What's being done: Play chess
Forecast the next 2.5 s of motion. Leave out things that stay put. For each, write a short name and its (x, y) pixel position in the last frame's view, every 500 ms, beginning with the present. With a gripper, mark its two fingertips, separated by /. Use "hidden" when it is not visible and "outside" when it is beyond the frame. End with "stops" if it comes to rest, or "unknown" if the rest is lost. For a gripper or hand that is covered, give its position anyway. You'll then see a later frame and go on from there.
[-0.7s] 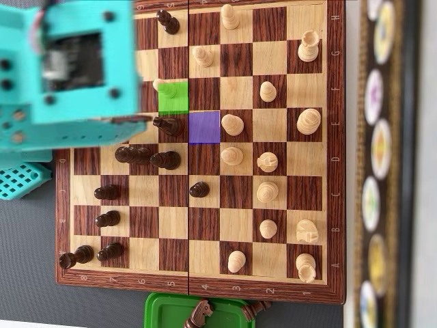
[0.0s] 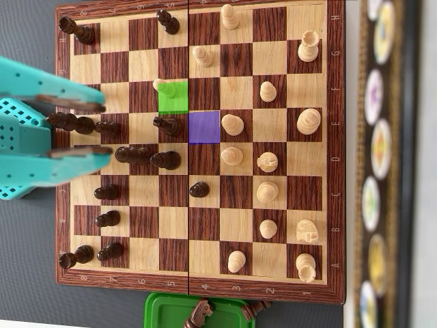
gripper: (120, 110)/(120, 134) (64, 96)/(66, 125) outside outside outside outside

